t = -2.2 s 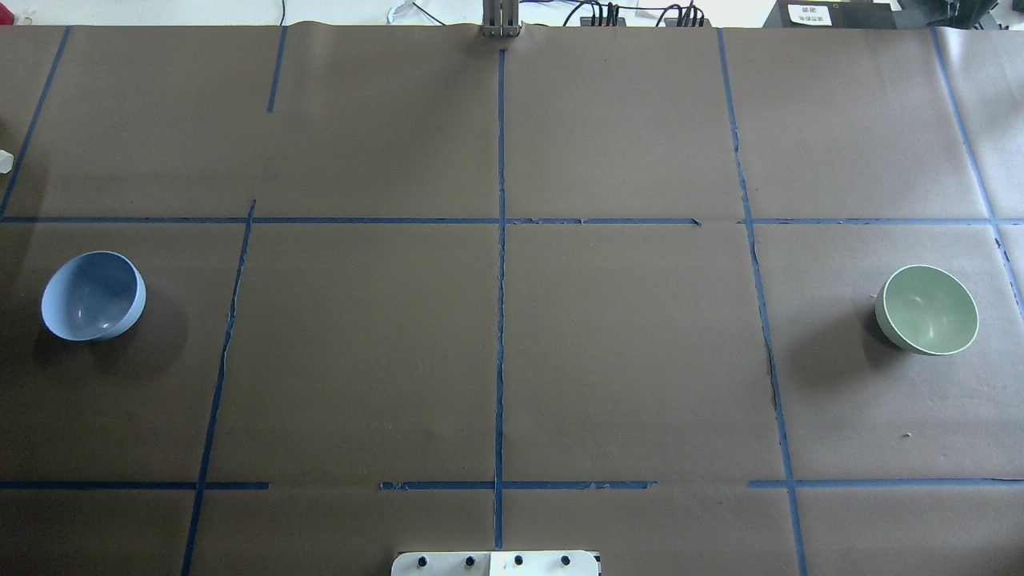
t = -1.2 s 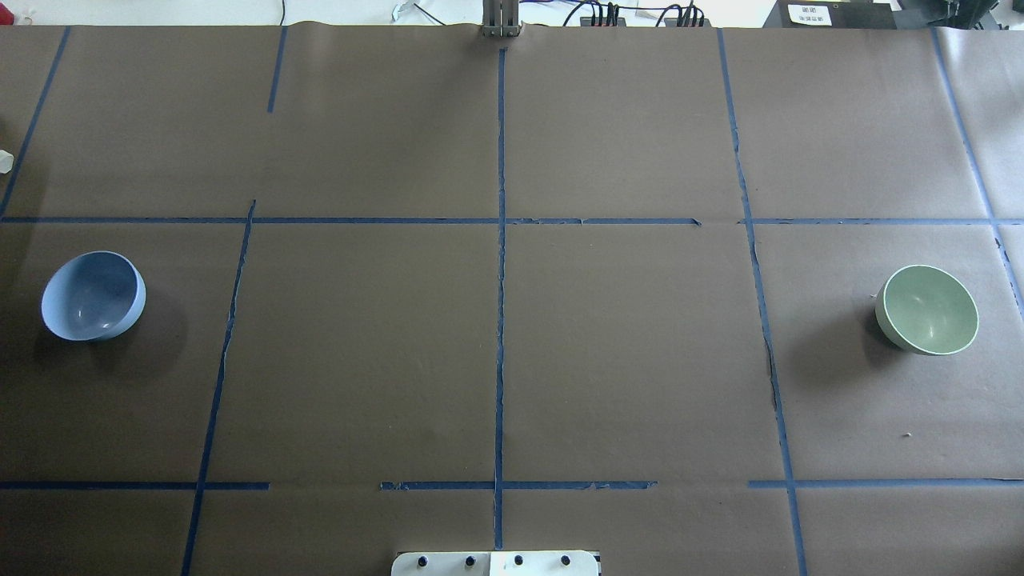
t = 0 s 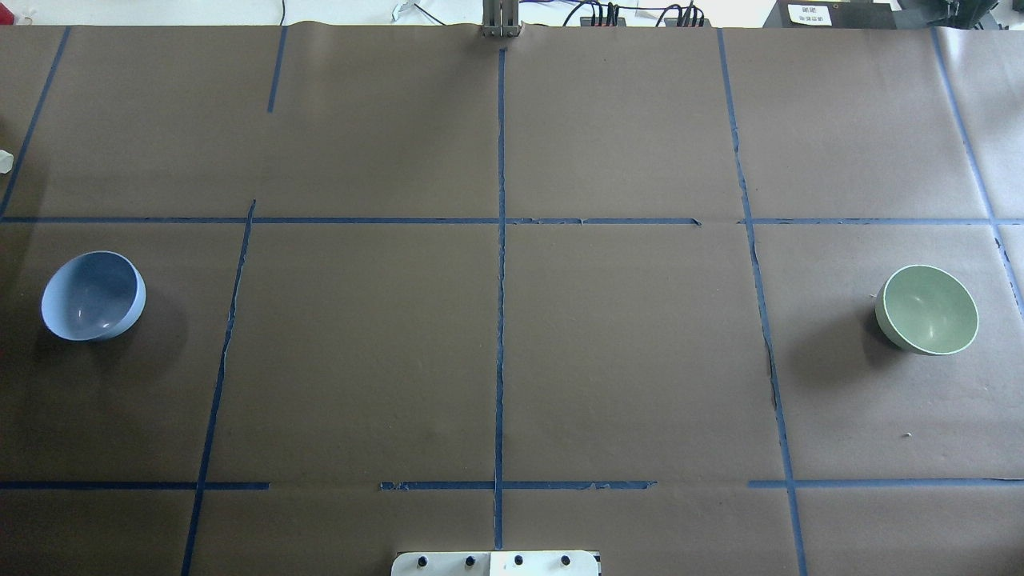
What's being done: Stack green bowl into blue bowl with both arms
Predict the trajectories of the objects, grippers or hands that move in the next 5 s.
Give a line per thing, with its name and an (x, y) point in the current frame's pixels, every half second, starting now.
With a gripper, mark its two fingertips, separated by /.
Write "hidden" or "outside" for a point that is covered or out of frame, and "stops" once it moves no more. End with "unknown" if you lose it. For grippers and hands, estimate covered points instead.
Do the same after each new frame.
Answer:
blue bowl: (93, 296) (93, 296) (93, 296) (94, 297) (104, 307) (159, 277) (327, 216) (459, 236) (499, 263) stops
robot's left gripper: outside outside/(53, 303) (29, 313)/(83, 305) (48, 317)/(95, 311) (73, 317)/(79, 316) (120, 295)/(122, 294) (293, 245)/(296, 243) (441, 268)/(444, 266) (463, 291)/(466, 289) (458, 300)/(473, 292) (398, 274)/(450, 242)

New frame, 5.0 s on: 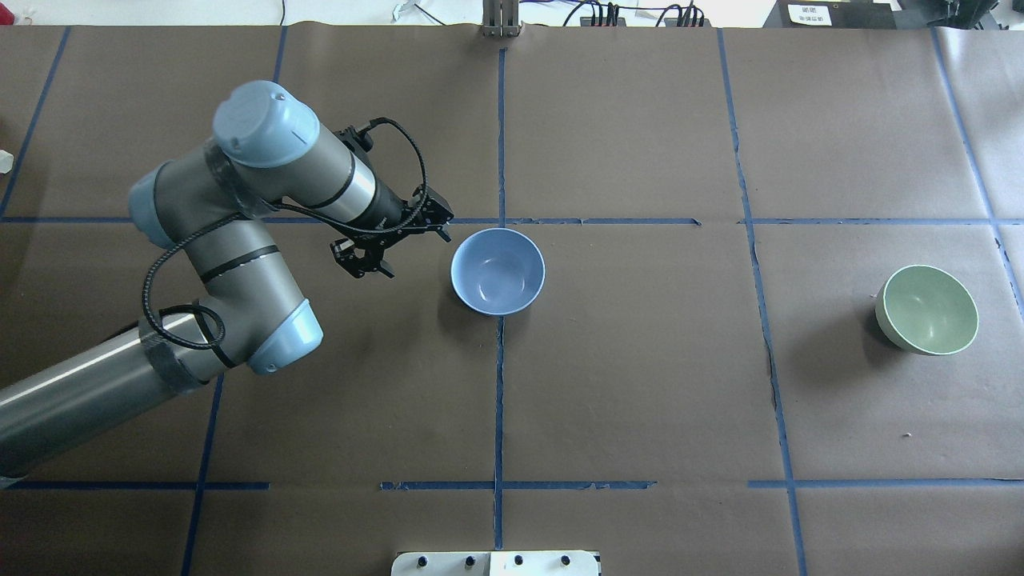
green bowl: (926, 310) (926, 310) (926, 310) (926, 310) (926, 310) (925, 309) (906, 282) (839, 236) (729, 202) (562, 229) (515, 244)
robot's left gripper: (392, 270)/(443, 238) (307, 229)/(360, 192) (246, 214)/(305, 181) (169, 216)/(240, 197) (159, 219)/(232, 201) (156, 222)/(229, 203) (137, 224)/(210, 208) (61, 230)/(134, 228) outside/(45, 241) outside/(28, 244) outside/(28, 246)
robot's right gripper: outside outside (966, 262)/(1018, 276) (943, 289)/(997, 301) (942, 304)/(993, 315) (953, 315)/(966, 318) (943, 303)/(946, 304) (893, 246)/(895, 247) (751, 209)/(754, 210) (600, 244)/(603, 245) (559, 259)/(562, 260)

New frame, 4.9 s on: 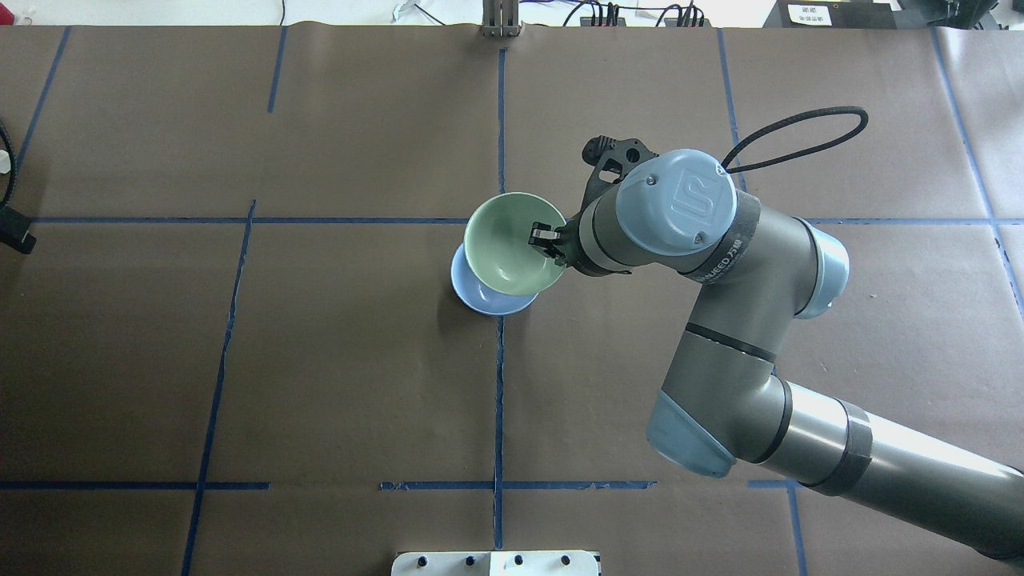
green bowl: (517, 243) (509, 249) (502, 254) (499, 257) (497, 266) stops
robot's left gripper: outside/(28, 246) outside/(27, 246) outside/(28, 246) outside/(28, 246) outside/(29, 245) outside/(28, 243) outside outside outside outside outside
robot's right gripper: (561, 258)/(564, 259) (553, 263)/(556, 264) (542, 267)/(545, 268) (542, 268)/(545, 269) (525, 261)/(555, 272) (534, 227)/(591, 251) (680, 189)/(745, 198) (923, 204)/(986, 193) outside outside outside

